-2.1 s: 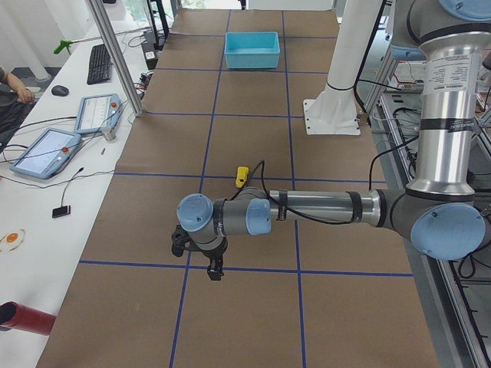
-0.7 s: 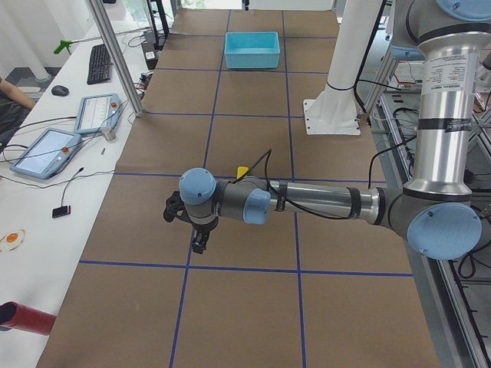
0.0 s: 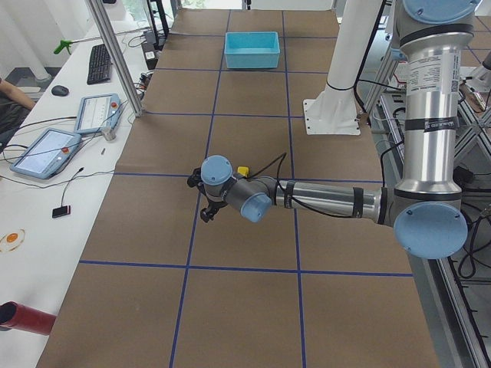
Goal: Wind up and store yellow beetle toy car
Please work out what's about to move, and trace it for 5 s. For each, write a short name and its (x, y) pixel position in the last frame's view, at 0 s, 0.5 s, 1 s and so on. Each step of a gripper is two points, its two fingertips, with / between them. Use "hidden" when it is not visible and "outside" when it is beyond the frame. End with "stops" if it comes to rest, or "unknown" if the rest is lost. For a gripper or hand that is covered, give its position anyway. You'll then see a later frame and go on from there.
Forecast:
yellow beetle toy car: (242, 177) (242, 177) (242, 177) (242, 177) (242, 177) (242, 177) (242, 177) (244, 178) (245, 178) (243, 169) (240, 162)
robot's left gripper: (211, 217)/(229, 201) (231, 200)/(248, 186) (238, 183)/(257, 174) (233, 176)/(254, 172) (235, 172)/(255, 172) (233, 176)/(253, 176) (232, 175)/(252, 175) (235, 178)/(254, 178) (239, 178)/(250, 178) (238, 165)/(247, 166) (235, 158)/(244, 159)

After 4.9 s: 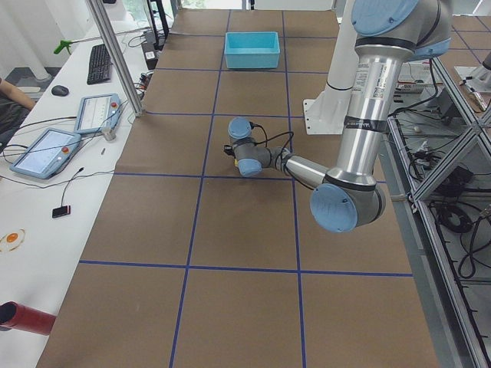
robot's left gripper: (236, 158)/(245, 160) (238, 159)/(246, 160) (239, 162)/(248, 163) (239, 166)/(248, 167) (239, 170)/(249, 171) (240, 174)/(249, 175) (241, 178)/(250, 179) (242, 183)/(251, 183) (241, 186)/(251, 186) (242, 189)/(252, 189) (243, 192)/(253, 192)

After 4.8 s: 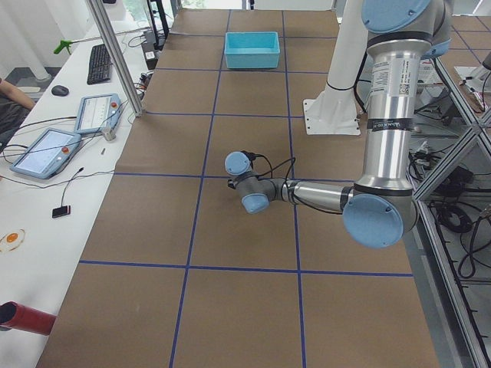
robot's left gripper: (242, 190)/(252, 190) (243, 194)/(253, 195) (243, 197)/(253, 197) (243, 199)/(252, 199) (244, 202)/(253, 202) (240, 201)/(256, 201) (236, 200)/(256, 201) (233, 200)/(254, 200) (222, 210)/(244, 203) (216, 239)/(233, 221) (213, 270)/(225, 244)

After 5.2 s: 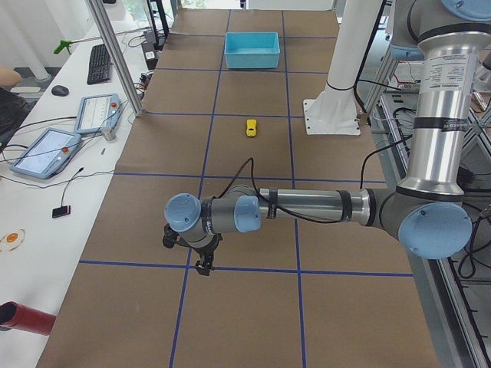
robot's left gripper: (211, 268)/(219, 241) (215, 262)/(221, 234) (213, 257)/(216, 230) (217, 261)/(220, 233) stops
robot's right gripper: (240, 13)/(236, 6) (229, 23)/(220, 16) (231, 50)/(219, 46) (236, 59)/(221, 58) (243, 77)/(226, 79) (242, 97)/(224, 98) (244, 108)/(226, 108) (248, 118)/(230, 116) (256, 123)/(238, 122) (260, 126)/(243, 125) (260, 129)/(244, 128)

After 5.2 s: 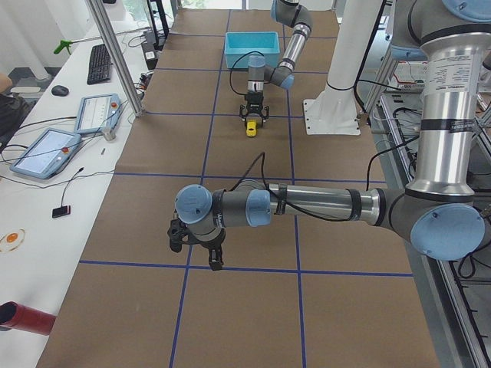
yellow beetle toy car: (251, 128) (245, 123) (240, 118) (228, 102) (215, 78) (225, 60) (235, 44) (243, 36) (252, 40) (261, 47) (266, 51)
robot's left gripper: (220, 264)/(218, 236) (220, 264)/(218, 236) (219, 263)/(218, 236) (219, 263)/(218, 236) (218, 263)/(218, 235) (214, 263)/(215, 235) (210, 267)/(212, 239) (208, 266)/(211, 238) stops
robot's right gripper: (260, 130)/(244, 129) (258, 130)/(244, 129) (248, 125)/(239, 124) (230, 107)/(221, 106) (218, 82)/(210, 80) (231, 61)/(223, 59) (239, 48)/(232, 45) (248, 40)/(242, 38) (251, 37)/(244, 35) (247, 28)/(237, 25) (243, 20)/(237, 16)

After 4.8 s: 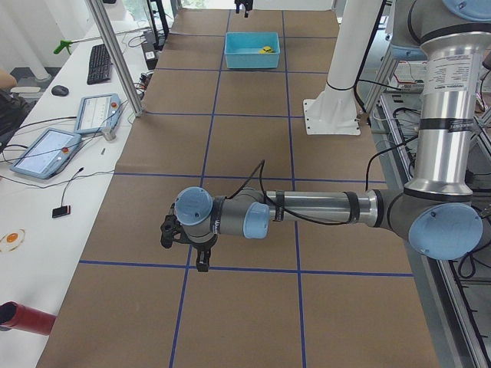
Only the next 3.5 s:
robot's right gripper: (244, 23)/(236, 19) (243, 16)/(241, 12) (246, 15)/(248, 10) (248, 12)/(250, 6) stops

